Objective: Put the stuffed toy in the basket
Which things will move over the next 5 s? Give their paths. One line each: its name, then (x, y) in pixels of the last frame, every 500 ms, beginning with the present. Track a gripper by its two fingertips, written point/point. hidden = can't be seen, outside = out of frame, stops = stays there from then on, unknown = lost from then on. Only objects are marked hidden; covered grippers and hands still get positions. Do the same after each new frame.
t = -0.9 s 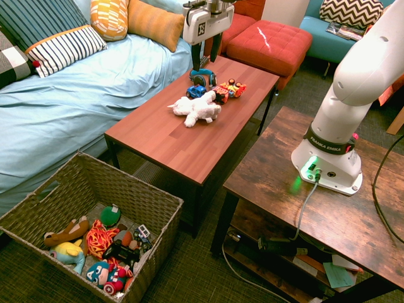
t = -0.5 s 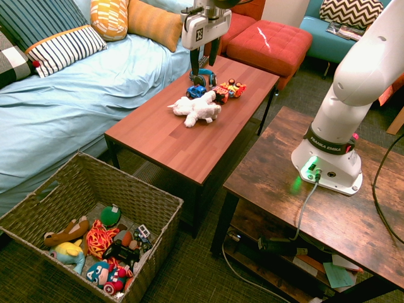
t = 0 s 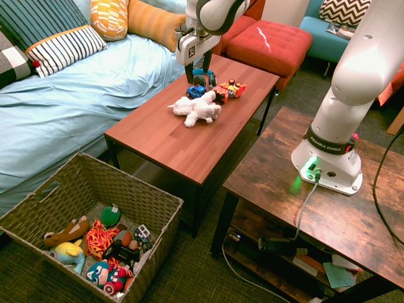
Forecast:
white stuffed animal: (196, 108) (196, 108) (196, 108) (196, 108) (196, 110) (196, 110) (183, 113) (166, 116) (149, 118) (118, 157) (104, 187)
gripper: (204, 72)/(191, 83) (203, 81)/(191, 90) (199, 89)/(187, 98) (197, 95)/(185, 104) (196, 103)/(185, 112) (198, 108)/(186, 117) (195, 111)/(187, 117) (186, 108)/(182, 111) (153, 109)/(151, 111) (114, 151)/(111, 154) (101, 182)/(99, 185)

